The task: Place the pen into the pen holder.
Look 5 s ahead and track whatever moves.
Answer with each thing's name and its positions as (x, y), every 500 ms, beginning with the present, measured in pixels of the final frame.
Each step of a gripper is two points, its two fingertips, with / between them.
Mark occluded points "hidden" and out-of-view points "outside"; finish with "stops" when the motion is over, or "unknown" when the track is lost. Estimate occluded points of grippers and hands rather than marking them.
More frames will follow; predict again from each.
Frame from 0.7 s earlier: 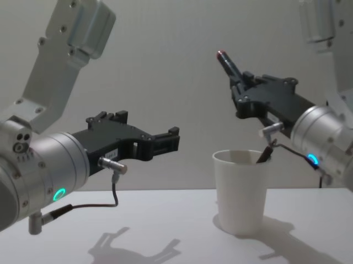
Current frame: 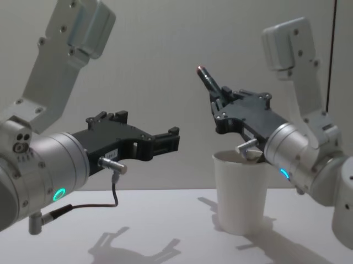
black pen with red tip: (223, 101) (233, 130) (243, 158) (250, 176) stops
right gripper: (213, 95)/(226, 90) (206, 103)/(228, 94) (199, 111)/(231, 97) (200, 110)/(240, 93) (212, 94)/(258, 79) (237, 83)/(286, 71) (261, 97)/(311, 87) (289, 123)/(340, 114) (300, 135)/(349, 127) (307, 145)/(352, 137) (307, 145)/(352, 137)

